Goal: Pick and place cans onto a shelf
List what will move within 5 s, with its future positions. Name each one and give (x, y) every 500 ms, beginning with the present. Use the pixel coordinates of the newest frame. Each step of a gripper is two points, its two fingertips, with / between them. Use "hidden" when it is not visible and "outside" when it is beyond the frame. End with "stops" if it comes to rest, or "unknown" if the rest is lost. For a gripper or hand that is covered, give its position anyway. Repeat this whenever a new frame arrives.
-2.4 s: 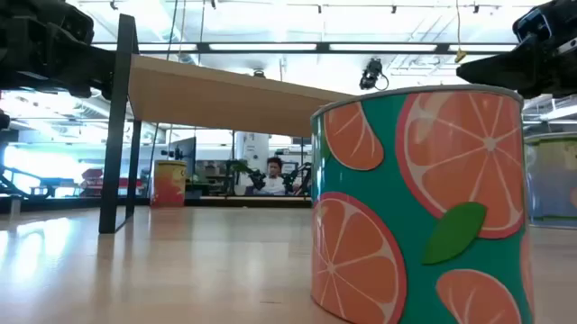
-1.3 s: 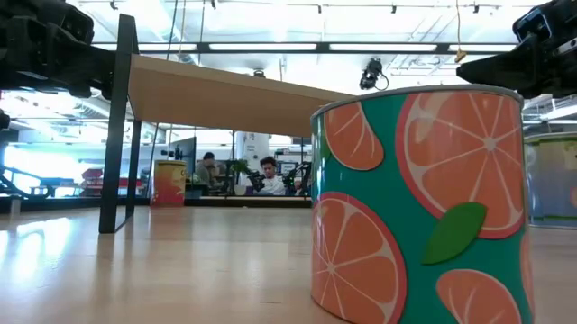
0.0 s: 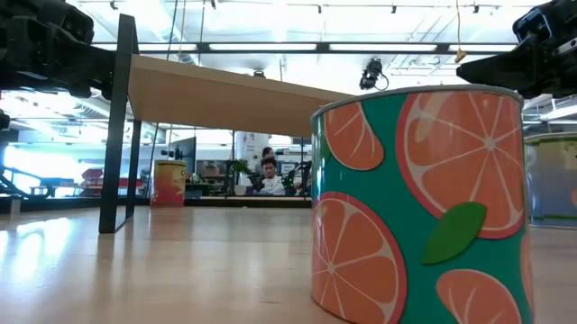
peach can: (561, 181) (561, 181) (561, 181) (561, 181) (561, 181) (561, 181) (561, 181) (561, 181) (488, 80) (422, 37) (385, 74)
robot's right gripper: (459, 72)/(456, 74) (464, 13)/(461, 18) outside outside/(489, 9) (546, 55)/(501, 83) (552, 99)/(524, 120) (552, 132)/(523, 148) (567, 159)/(534, 167) outside/(553, 71) (388, 21)/(398, 44) (377, 60)/(394, 74)

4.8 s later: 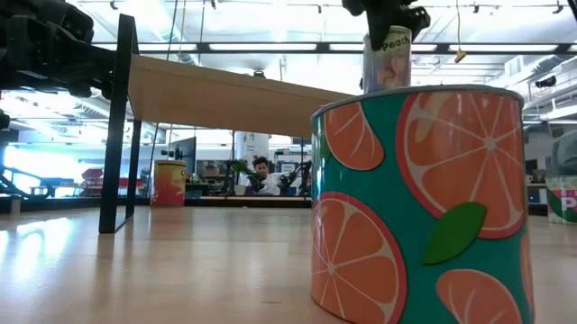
peach can: (388, 63) (387, 74) stops
peach can: hidden hidden hidden hidden hidden hidden hidden hidden (343, 76) (348, 88) (350, 96)
robot's left gripper: (160, 86)/(132, 70) (161, 83)/(132, 73) (152, 22)/outside (164, 22)/outside (168, 28)/outside (160, 36)/(170, 1) (158, 29)/(170, 2) (151, 18)/outside (151, 17)/outside (159, 9)/outside (161, 15)/outside
robot's right gripper: (378, 52)/(395, 66) (378, 54)/(396, 75) (349, 36)/(372, 53) (304, 101)/(331, 109) (307, 153)/(333, 157) (308, 160)/(333, 163) (311, 176)/(337, 178) (303, 137)/(325, 142) (324, 62)/(351, 73) (331, 94)/(360, 99) (329, 84)/(364, 92)

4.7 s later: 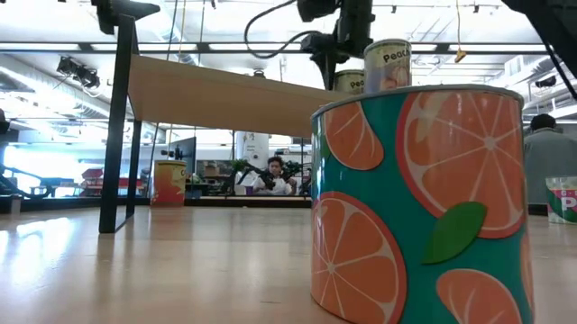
red and yellow corn can: (169, 184) (169, 184) (169, 184) (169, 184) (169, 184) (169, 184) (206, 146) (268, 83) (298, 67) (304, 78) (306, 81)
robot's left gripper: (162, 13)/outside (166, 15)/outside (168, 92)/(197, 78) (153, 155)/(188, 150) (154, 172)/(190, 170) (154, 182)/(185, 182) (212, 112)/(236, 103) (280, 50)/(302, 26) (291, 80)/(309, 68) (301, 89)/(319, 76) (299, 91)/(319, 76)
robot's right gripper: (329, 95)/(365, 101) (331, 68)/(366, 80) (328, 2)/(355, 25) outside outside outside outside outside outside outside outside

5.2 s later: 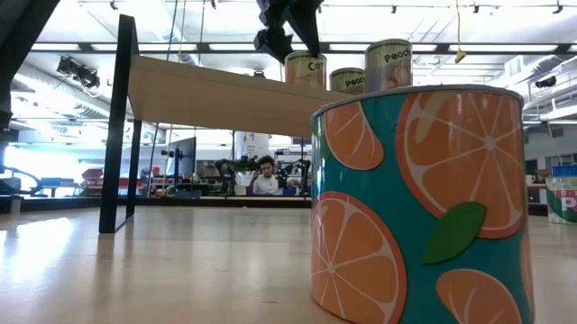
robot's left gripper: (297, 80)/(317, 63) outside outside outside outside outside outside outside outside outside outside

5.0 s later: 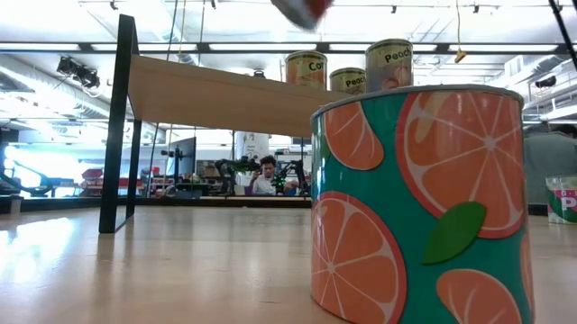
red and yellow corn can: (307, 1) (329, 25) (336, 35) (334, 44) (337, 54) (341, 56) (341, 60) (339, 60) stops
robot's right gripper: outside (337, 8)/(353, 35) (330, 16)/(358, 43) (326, 23)/(358, 46) (326, 43)/(359, 62) (329, 46)/(361, 64) (326, 48)/(363, 66) (327, 39)/(361, 58) (324, 29)/(357, 51) (323, 29)/(357, 51) outside

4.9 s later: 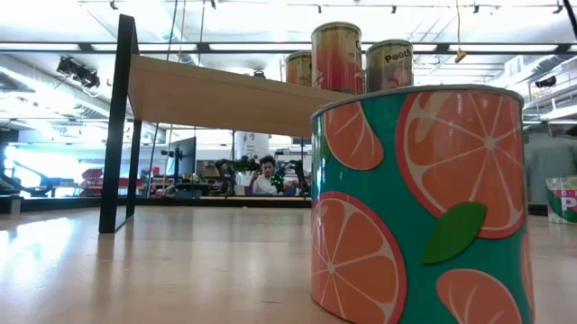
teal mandarin oranges can: (421, 214) (421, 214) (421, 214) (382, 215) (343, 215) (308, 215) (330, 215) (441, 215) (491, 216) (508, 186) (512, 67)
robot's left gripper: outside outside outside outside outside (90, 52)/outside (225, 199)/(218, 201) (351, 203)/(411, 200) (451, 210)/outside (497, 196)/outside (515, 45)/outside
robot's right gripper: outside/(356, 1) outside outside/(516, 47) outside/(567, 23) outside/(483, 182) (546, 48)/(398, 114) outside outside outside outside outside

